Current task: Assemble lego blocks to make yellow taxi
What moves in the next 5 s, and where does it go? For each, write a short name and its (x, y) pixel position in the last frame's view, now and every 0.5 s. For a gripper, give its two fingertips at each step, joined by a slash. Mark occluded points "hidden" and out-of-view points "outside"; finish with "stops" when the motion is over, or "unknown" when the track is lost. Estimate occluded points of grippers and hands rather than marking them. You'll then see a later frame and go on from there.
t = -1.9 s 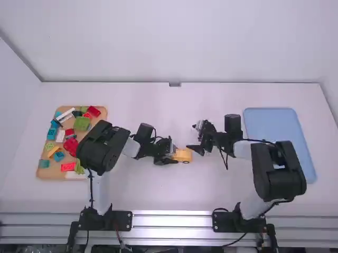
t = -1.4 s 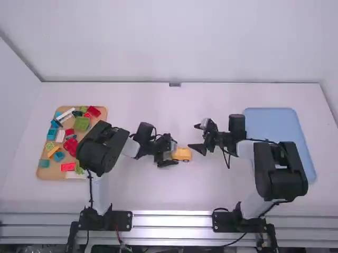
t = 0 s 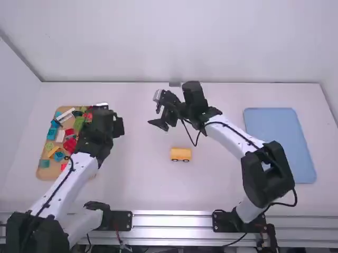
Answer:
yellow lego brick: (53, 151) (53, 151) (53, 151) (53, 151) (53, 151) (53, 152) (53, 152) (53, 149) (54, 141) (55, 132) (66, 116)
robot's left gripper: (93, 124)/(117, 120) (52, 140)/(73, 123) (29, 156)/(46, 134) (32, 152)/(51, 135) (29, 146)/(53, 143) (42, 145)/(52, 150) (47, 152)/(54, 155) (50, 152)/(56, 155) (54, 154)/(56, 155) (49, 151)/(52, 152) (64, 122)/(67, 122)
robot's right gripper: (149, 121)/(156, 100) (137, 124)/(139, 99) (126, 126)/(127, 100) (122, 125)/(124, 100) (130, 117)/(133, 93) (133, 113)/(137, 90) (134, 110)/(140, 87) (135, 110)/(142, 88) (135, 111)/(142, 89) stops

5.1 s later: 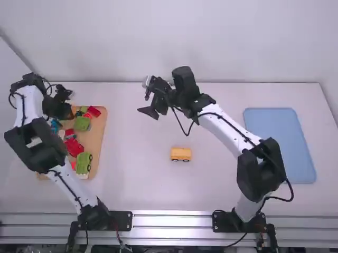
yellow lego brick: (69, 112) (107, 94) (141, 80) (157, 90) (167, 102) (170, 108) (171, 109) (177, 113) (177, 116) (175, 118) (173, 120)
robot's left gripper: (69, 117)/(72, 118) (110, 96)/(113, 98) (141, 84)/(145, 86) (164, 101)/(167, 103) (164, 99)/(167, 101) (168, 109)/(172, 111) (170, 110)/(173, 112) (165, 110)/(181, 124) (174, 113)/(175, 134) (175, 118)/(175, 133) (175, 121)/(176, 128)
robot's right gripper: (139, 109)/(146, 87) (152, 93)/(164, 79) (162, 90)/(173, 77) (167, 98)/(175, 87) (172, 104)/(182, 90) (165, 111)/(173, 100) (166, 108)/(169, 104) (172, 111)/(173, 107) (173, 120)/(172, 114) stops

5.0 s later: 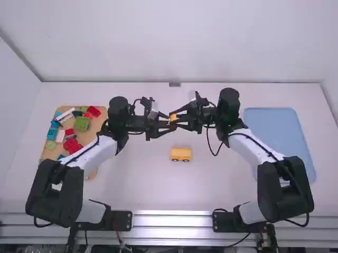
yellow lego brick: (173, 120) (165, 129) (157, 137) (156, 147) (156, 153) (155, 153) (155, 153) (156, 153) (156, 151) (162, 147) (175, 149)
robot's left gripper: (175, 121)/(176, 128) (170, 122)/(170, 127) (152, 134)/(154, 140) (152, 150)/(152, 155) (155, 146)/(152, 164) (154, 140)/(152, 159) (153, 144)/(154, 162) (155, 149)/(155, 157) (155, 152)/(155, 156) (160, 143)/(160, 149) (175, 147)/(175, 153)
robot's right gripper: (170, 122)/(170, 116) (173, 126)/(173, 105) (180, 112)/(194, 101) (189, 120)/(210, 108) (189, 120)/(212, 109) (191, 119)/(213, 109) (185, 119)/(205, 107) (182, 123)/(200, 109) (194, 128)/(211, 115) (185, 150)/(194, 131) (180, 163)/(183, 144)

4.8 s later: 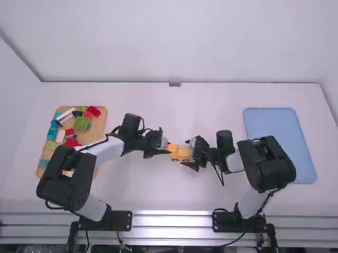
yellow toy car base with wheels: (181, 154) (181, 154) (181, 154) (181, 154) (182, 154) (182, 151) (182, 148) (182, 145) (245, 121) (270, 138) (273, 143)
yellow lego brick: (172, 148) (180, 150) (180, 151) (181, 151) (181, 151) (182, 149) (182, 145) (183, 142) (245, 118) (272, 135) (276, 140)
robot's left gripper: (170, 145)/(170, 151) (178, 148)/(178, 153) (179, 148)/(179, 154) (179, 149)/(179, 154) (181, 149)/(181, 155) (182, 149)/(182, 154) (177, 144)/(178, 156) (158, 125)/(164, 144) (143, 124)/(158, 135) (137, 125)/(153, 133) (130, 124)/(149, 129)
robot's right gripper: (181, 162)/(185, 142) (179, 160)/(180, 142) (178, 158)/(179, 147) (178, 159)/(179, 148) (179, 159)/(179, 148) (179, 158)/(180, 147) (177, 158)/(177, 147) (180, 149)/(182, 139) (238, 124)/(249, 120) (271, 141)/(283, 144) (265, 137)/(286, 142)

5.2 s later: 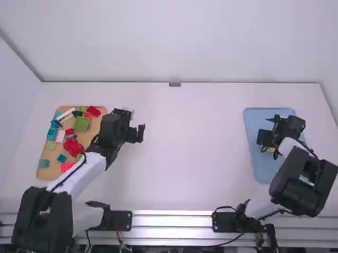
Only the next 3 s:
robot's left gripper: (125, 122)/(145, 126) (106, 117)/(128, 120) (103, 137)/(118, 138) (109, 148)/(115, 149) (108, 144)/(110, 144) stops
robot's right gripper: (261, 136)/(283, 139) (249, 116)/(272, 115) (231, 124)/(247, 123) (233, 145)/(240, 145) (236, 154)/(236, 154) (239, 148)/(239, 148) (242, 145)/(242, 145)

